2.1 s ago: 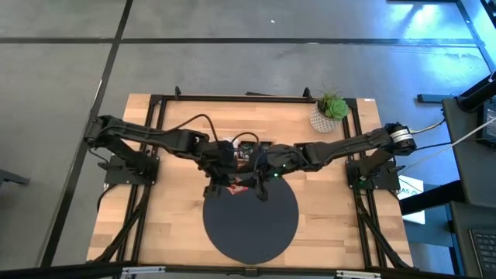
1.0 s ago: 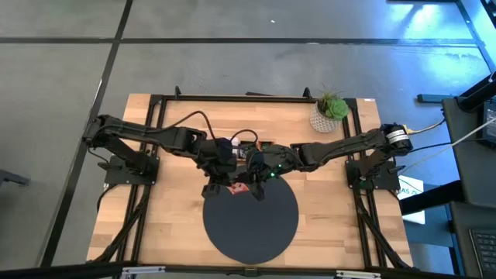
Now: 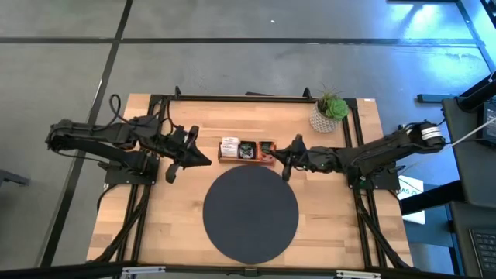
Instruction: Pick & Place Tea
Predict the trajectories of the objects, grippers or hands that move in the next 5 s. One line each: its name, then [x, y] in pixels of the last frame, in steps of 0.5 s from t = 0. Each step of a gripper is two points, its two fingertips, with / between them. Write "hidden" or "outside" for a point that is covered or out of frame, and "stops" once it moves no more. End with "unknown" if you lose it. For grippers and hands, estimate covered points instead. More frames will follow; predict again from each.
robot's left gripper: [211, 162]/[211, 163] [217, 158]/[217, 158] [219, 155]/[219, 155] [219, 152]/[219, 152] [219, 152]/[219, 153] [219, 154]/[219, 155] [222, 159]/[222, 160] stops
robot's right gripper: [269, 153]/[269, 153] [265, 150]/[265, 150] [266, 150]/[267, 149] [265, 152]/[265, 152] [264, 156]/[265, 152] [266, 154]/[267, 148] [262, 149]/[265, 144] [263, 150]/[265, 144] [261, 147]/[264, 142] [264, 150]/[267, 145] [263, 157]/[265, 151]

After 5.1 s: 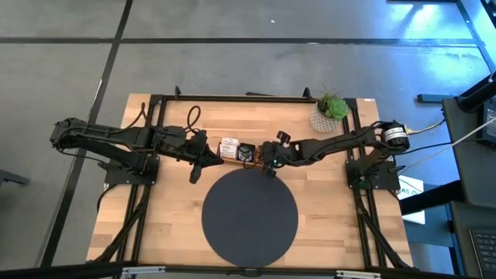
robot's left gripper: [224, 162]/[224, 162] [224, 162]/[224, 162] [221, 159]/[221, 160] [220, 159]/[220, 160] [220, 159]/[220, 160] [220, 159]/[220, 160] [220, 159]/[220, 160] [220, 159]/[220, 160] [218, 164]/[218, 164] [219, 162]/[219, 163] [201, 151]/[201, 152]
robot's right gripper: [263, 156]/[266, 150] [257, 147]/[260, 141] [247, 146]/[249, 141] [242, 148]/[244, 142] [241, 141]/[242, 135] [244, 146]/[246, 140] [243, 153]/[244, 147] [242, 148]/[244, 142] [259, 151]/[262, 145] [267, 162]/[270, 157] [276, 171]/[279, 165]

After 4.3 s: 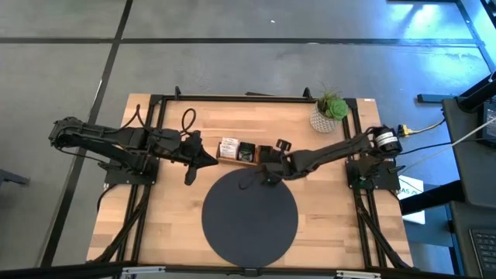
robot's left gripper: [219, 162]/[219, 163] [214, 162]/[214, 162] [194, 151]/[194, 151] [190, 146]/[190, 146] [191, 150]/[191, 151] [196, 153]/[196, 153] stops
robot's right gripper: [266, 162]/[269, 156] [265, 163]/[268, 158] [284, 175]/[288, 170] [290, 185]/[289, 179] [300, 182]/[298, 176] [305, 176]/[303, 170] [306, 158]/[306, 153] [312, 158]/[312, 152] stops

